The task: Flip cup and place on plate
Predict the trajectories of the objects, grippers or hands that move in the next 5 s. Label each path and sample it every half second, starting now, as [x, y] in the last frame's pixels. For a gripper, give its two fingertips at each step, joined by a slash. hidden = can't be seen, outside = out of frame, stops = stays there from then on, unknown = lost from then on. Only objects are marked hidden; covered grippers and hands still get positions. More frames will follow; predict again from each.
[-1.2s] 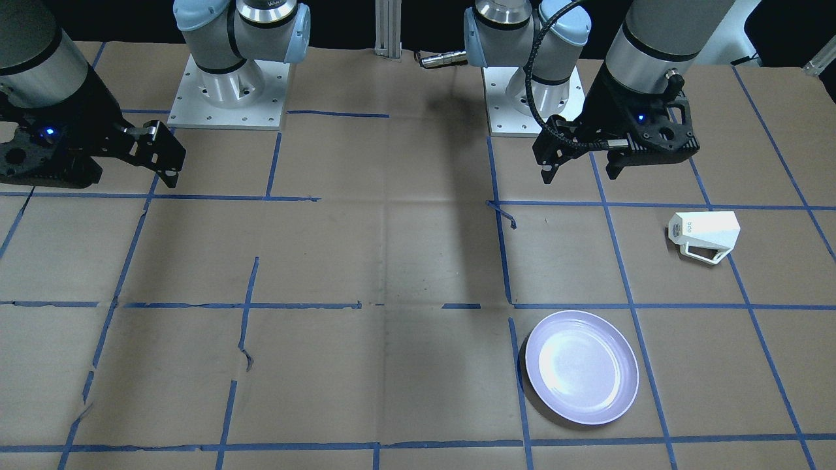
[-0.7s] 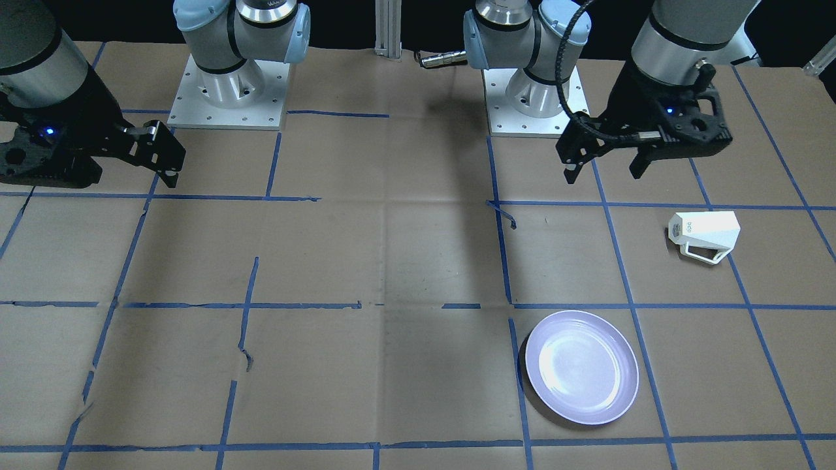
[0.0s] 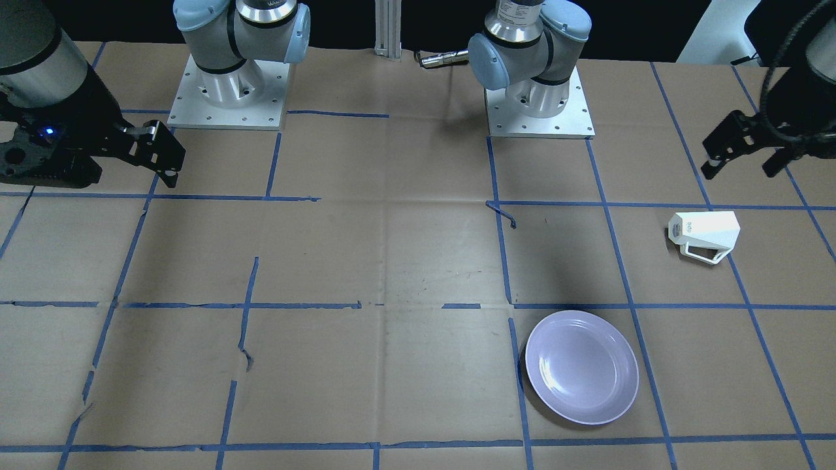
white faceted cup with handle: [704, 234] [704, 234] [704, 234] [704, 234] [703, 233] [702, 233] [696, 237] [682, 250] [668, 263] [645, 294] [616, 338]
robot's left gripper: [766, 174]/[712, 176] [812, 188]/[769, 183] [800, 219]/[770, 206] [754, 230]/[738, 210] [728, 235]/[717, 212] [712, 233]/[707, 220] [722, 227]/[721, 225] [727, 216]/[725, 215] [680, 228]/[679, 227] [633, 276]/[631, 275] [601, 321]/[599, 320]

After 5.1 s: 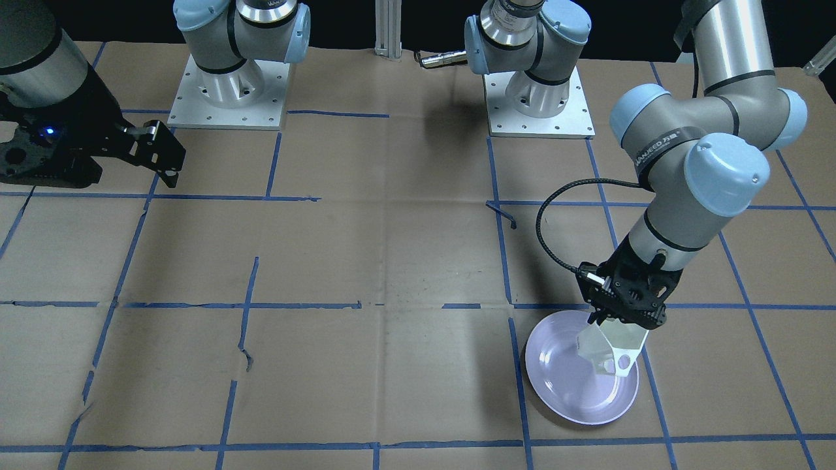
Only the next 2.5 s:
white faceted cup with handle: [611, 345] [589, 362] stops
robot's left gripper: [596, 326]/[594, 325] [578, 347]/[574, 345] [596, 349]/[566, 333] [616, 301]/[557, 280] [609, 216]/[546, 204] [615, 180]/[551, 173]

